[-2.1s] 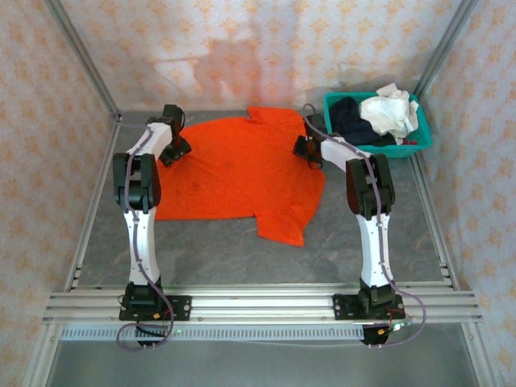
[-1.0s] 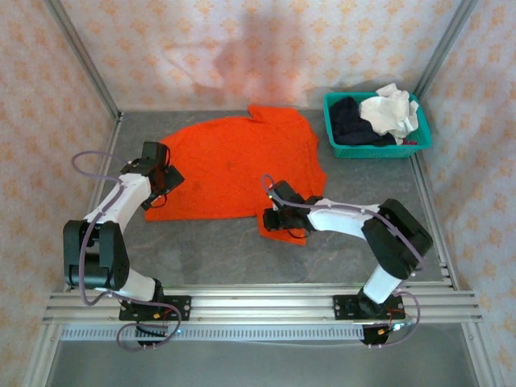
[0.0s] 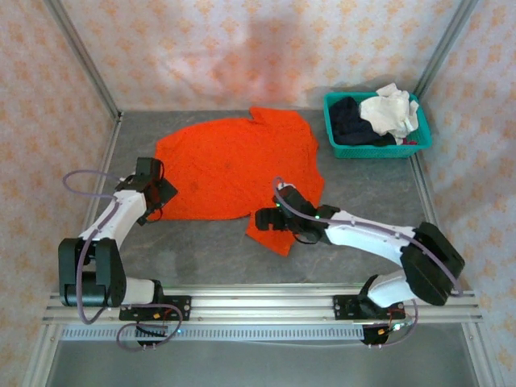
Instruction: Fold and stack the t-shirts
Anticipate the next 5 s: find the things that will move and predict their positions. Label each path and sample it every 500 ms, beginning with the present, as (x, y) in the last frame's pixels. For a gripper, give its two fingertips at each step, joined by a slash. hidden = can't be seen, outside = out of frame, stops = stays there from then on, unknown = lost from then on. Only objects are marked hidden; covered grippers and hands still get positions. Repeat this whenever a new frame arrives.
robot's left gripper: (144, 213)/(166, 193) (141, 218)/(149, 206) (140, 221)/(147, 211) (140, 219)/(144, 212) (141, 217)/(141, 217) (141, 213)/(145, 205) (143, 222)/(149, 210) (143, 223)/(146, 217) stops
robot's right gripper: (261, 218)/(286, 215) (276, 220)/(300, 223) (278, 222)/(301, 225) (277, 223)/(300, 226) (279, 221)/(302, 224) (290, 224)/(312, 230) (290, 225)/(313, 231) (290, 225)/(312, 232) (289, 226)/(311, 233) (289, 241)/(303, 246) (288, 245)/(297, 248)

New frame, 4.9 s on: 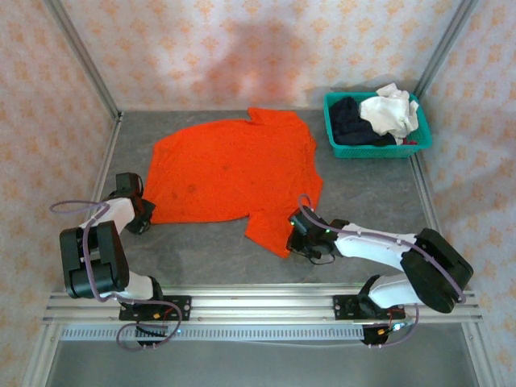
orange t-shirt: (237, 177) (237, 177) (237, 177) (237, 178) (238, 179) (240, 180) (237, 175) (234, 169) (234, 165) (234, 161) (234, 159)
robot's left gripper: (143, 220)/(143, 220) (144, 221)/(144, 221) (143, 220)/(143, 220) (143, 220)/(143, 220) (143, 220)/(143, 220) (148, 225)/(148, 225) (143, 214)/(143, 214) (141, 207)/(141, 207) (139, 195)/(139, 195) (140, 188)/(140, 188) (140, 183)/(140, 183)
robot's right gripper: (290, 246)/(296, 248) (280, 235)/(291, 240) (286, 240)/(297, 245) (287, 241)/(292, 243) (290, 238)/(290, 238) (295, 226)/(295, 226) (293, 201)/(293, 201) (295, 187)/(295, 187) (292, 172)/(292, 172) (291, 160)/(291, 160) (290, 148)/(290, 148)

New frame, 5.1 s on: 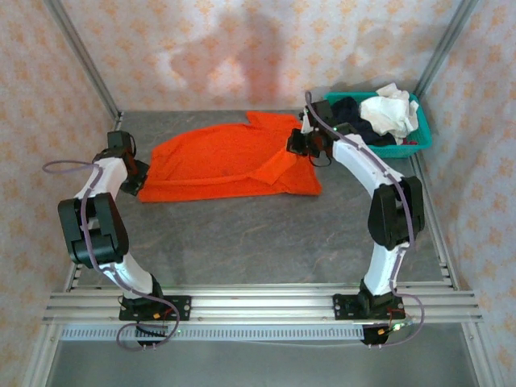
orange t-shirt: (234, 159) (234, 158) (233, 156) (233, 156) (233, 156) (233, 157) (232, 159) (232, 160) (231, 161) (234, 167) (240, 182)
robot's left gripper: (140, 182)/(140, 182) (140, 178)/(140, 178) (141, 171)/(141, 171) (142, 173)/(142, 173) (142, 177)/(145, 172) (150, 182)/(167, 161) (165, 192)/(177, 177) (160, 194)/(171, 177) (165, 190)/(177, 175) (167, 191)/(179, 178) (175, 218)/(189, 203)
robot's right gripper: (289, 147)/(289, 147) (291, 146)/(291, 146) (291, 142)/(291, 142) (291, 142)/(291, 142) (290, 141)/(291, 141) (290, 151)/(306, 156) (293, 178)/(300, 181) (302, 183)/(312, 188) (283, 170)/(297, 174) (285, 183)/(296, 188) (302, 207)/(315, 211)

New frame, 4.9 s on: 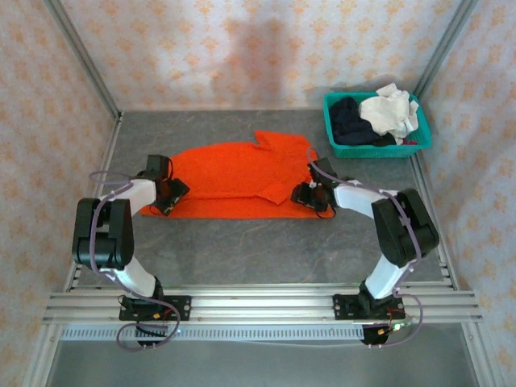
orange t-shirt: (240, 179) (241, 189) stops
robot's left gripper: (171, 207)/(184, 193) (166, 218)/(182, 202) (154, 220)/(169, 202) (150, 223)/(163, 205) (153, 206)/(164, 188) (155, 198)/(166, 178) (152, 194)/(165, 172) (164, 202)/(179, 182) stops
robot's right gripper: (296, 198)/(308, 203) (292, 201)/(309, 201) (270, 209)/(281, 201) (275, 201)/(284, 193) (274, 198)/(285, 189) (280, 202)/(293, 195) (281, 213)/(289, 213) (281, 214)/(282, 214) (276, 200)/(276, 200) (270, 179)/(270, 179) (263, 172)/(263, 171)

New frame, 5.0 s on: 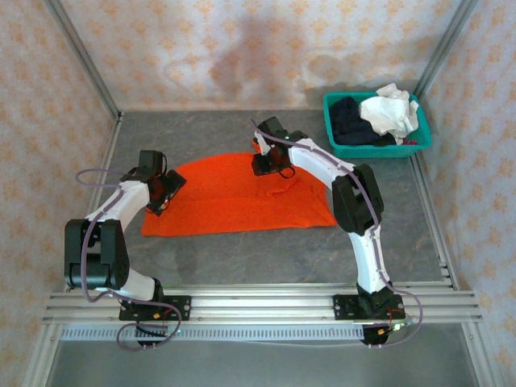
orange t-shirt: (241, 192) (241, 192) (241, 192) (241, 192) (241, 192) (241, 192) (242, 193) (245, 197) (248, 200) stops
robot's left gripper: (163, 204)/(180, 184) (167, 205)/(184, 186) (168, 206)/(186, 187) (168, 206)/(186, 187) (168, 206)/(186, 187) (168, 206)/(186, 187) (168, 206)/(186, 187) (171, 191)/(189, 174) (177, 204)/(194, 187) (161, 176)/(180, 161) (164, 190)/(175, 181)
robot's right gripper: (257, 171)/(265, 169) (281, 171)/(297, 173) (287, 172)/(293, 174) (286, 172)/(294, 174) (288, 180)/(288, 180) (281, 176)/(281, 176) (266, 166)/(283, 164) (283, 178)/(298, 181) (296, 190)/(310, 194) (284, 160)/(299, 161) (268, 165)/(283, 164)

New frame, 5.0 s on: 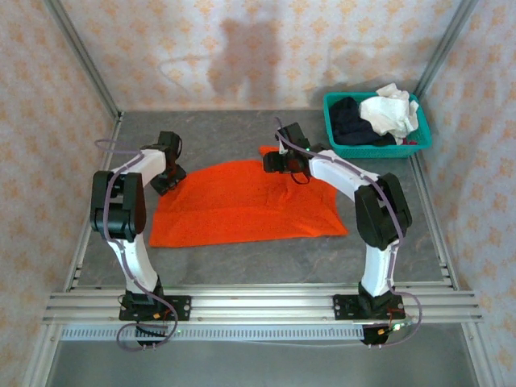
robot's left gripper: (164, 190)/(175, 181) (170, 180)/(170, 180) (176, 207)/(176, 207) (163, 219)/(180, 205) (154, 197)/(168, 185) (163, 200)/(168, 195) (164, 195)/(164, 195) (159, 164)/(159, 164) (161, 168)/(161, 168) stops
robot's right gripper: (268, 165)/(283, 164) (270, 168)/(285, 167) (269, 168)/(285, 168) (254, 167)/(269, 165) (250, 172)/(265, 169) (251, 175)/(266, 172) (259, 166)/(275, 165) (278, 138)/(294, 140) (289, 141)/(304, 142) (293, 150)/(294, 150) (295, 148)/(295, 148)

